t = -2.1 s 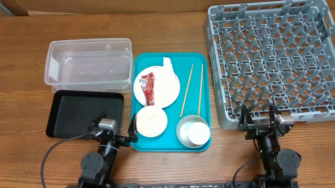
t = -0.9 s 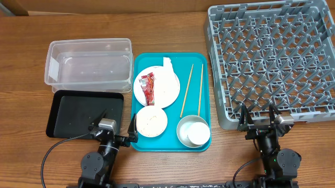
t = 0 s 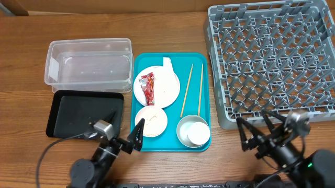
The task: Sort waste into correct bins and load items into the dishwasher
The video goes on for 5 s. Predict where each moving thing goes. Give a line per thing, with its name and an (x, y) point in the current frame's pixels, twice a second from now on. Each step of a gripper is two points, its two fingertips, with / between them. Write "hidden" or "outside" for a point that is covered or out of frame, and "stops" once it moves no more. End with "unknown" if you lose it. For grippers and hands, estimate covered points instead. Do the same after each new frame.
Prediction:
white cup: (198, 133) (198, 133) (197, 132) (195, 130) (194, 116) (196, 102) (206, 109) (225, 108) (243, 108) (242, 111) (237, 110)
robot's left gripper: (117, 108)/(142, 119) (124, 99)/(150, 109) (181, 117)/(197, 126) (188, 128)/(192, 130) (181, 104)/(181, 104) (185, 99)/(185, 99) (191, 103)/(191, 103) (185, 101)/(191, 106) (170, 108)/(185, 109) (170, 116)/(187, 122) (171, 117)/(190, 125)
robot's right gripper: (238, 117)/(261, 109) (234, 94)/(256, 94) (232, 98)/(253, 99) (233, 100)/(254, 102) (233, 100)/(254, 102) (221, 116)/(230, 100) (203, 123)/(205, 107) (207, 114)/(214, 104) (244, 108)/(260, 114) (237, 99)/(258, 107) (241, 89)/(263, 97)

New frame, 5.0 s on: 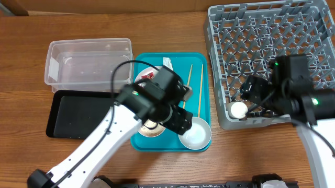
pale pink bowl: (151, 121) (144, 117) (136, 113) (128, 109) (112, 106) (103, 102) (109, 100) (106, 98) (102, 98) (103, 99) (128, 110)
white rice: (152, 124) (145, 120) (137, 116) (128, 112) (105, 116) (96, 120) stops
robot's left gripper: (172, 118)/(190, 127) (164, 121)/(175, 123) (165, 128)/(165, 128) (142, 104)/(142, 104) (110, 100)/(110, 100) (99, 97)/(99, 97) (107, 96)/(107, 96) (112, 98)/(113, 98) (99, 92)/(99, 92) (99, 93)/(99, 93) (130, 108)/(130, 108)
robot's right gripper: (242, 89)/(263, 97) (245, 96)/(269, 104) (244, 97)/(268, 105) stops

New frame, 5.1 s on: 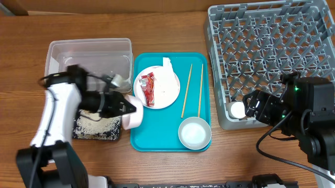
pale pink bowl: (132, 112) (147, 127) (151, 126) stops
crumpled white napkin: (166, 74) (166, 74) hidden hidden (143, 54) (116, 66) (113, 64) stops
red wrapper: (148, 88) (148, 88) hidden (148, 88) (148, 88) (148, 88) (148, 88) (139, 73) (102, 76) hidden hidden
robot's left gripper: (137, 111)/(137, 111) (159, 128)/(165, 128) (160, 86)/(178, 86) (166, 90)/(167, 90) (131, 69)/(132, 69) (126, 69)/(140, 66) (147, 90)/(158, 91) (148, 79)/(148, 79) (98, 69)/(113, 65) (99, 70)/(134, 69) (100, 79)/(137, 81)

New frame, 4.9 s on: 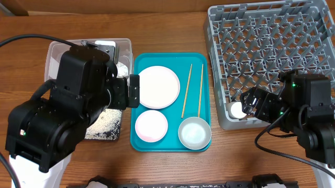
robot's left gripper: (99, 79)/(137, 81) (97, 61)/(134, 64) (81, 95)/(114, 93) (93, 110)/(121, 108) (101, 112)/(126, 110) stops
robot's right gripper: (241, 97)/(269, 106) (241, 97)/(269, 106) (241, 97)/(269, 106) (241, 97)/(269, 106) (241, 97)/(269, 106) (241, 93)/(268, 103) (209, 116)/(229, 119) (208, 131)/(219, 133) (209, 134)/(215, 135) (202, 138)/(211, 137) (206, 136)/(208, 136)

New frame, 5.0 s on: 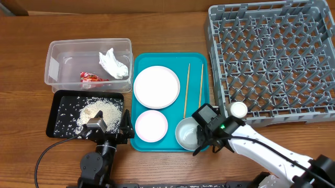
pale pink bowl: (151, 126) (151, 126) (151, 126) (151, 126) (151, 126) (153, 126) (157, 126) (160, 125) (214, 56) (305, 47) (297, 57)
light grey bowl: (191, 134) (211, 102) (253, 68) (293, 56) (274, 64) (261, 69) (259, 70) (256, 71) stops
robot's right gripper: (207, 136)/(208, 136) (226, 99)/(226, 99) (290, 70)/(290, 71) (300, 68)/(300, 68) (279, 69)/(284, 70) (222, 73)/(237, 71) (164, 121)/(177, 120) (173, 131)/(173, 131) (245, 65)/(245, 65) (314, 63)/(314, 63) (306, 69)/(306, 69)

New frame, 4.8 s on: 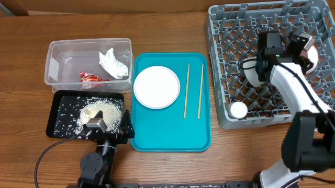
pale pink bowl: (306, 55) (283, 61) (272, 64) stops
pale round plate: (157, 87) (157, 87) (157, 87) (157, 87) (153, 93) (174, 70) (226, 36) (254, 18) (245, 28) (242, 35) (242, 35)
robot's right gripper: (313, 67)/(313, 67) (290, 73)/(297, 74) (235, 63)/(251, 65) (170, 97)/(182, 98) (176, 100)/(176, 100) (204, 70)/(204, 70) (281, 26)/(281, 26) (273, 27)/(273, 27) (255, 34)/(271, 33) (193, 66)/(208, 63) (184, 102)/(192, 101)

